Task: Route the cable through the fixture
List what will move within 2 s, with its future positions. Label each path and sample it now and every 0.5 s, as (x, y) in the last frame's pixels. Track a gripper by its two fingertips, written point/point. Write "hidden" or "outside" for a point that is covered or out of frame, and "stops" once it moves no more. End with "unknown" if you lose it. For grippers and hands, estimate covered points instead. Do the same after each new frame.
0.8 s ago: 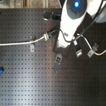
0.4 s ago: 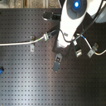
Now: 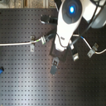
white cable: (56, 35) (55, 35) (55, 36) (54, 37) (54, 38)
robot's right gripper: (63, 33)/(64, 32) (64, 38)/(64, 37) (60, 38)/(60, 37) (56, 39)/(56, 38) (56, 39)/(56, 38)

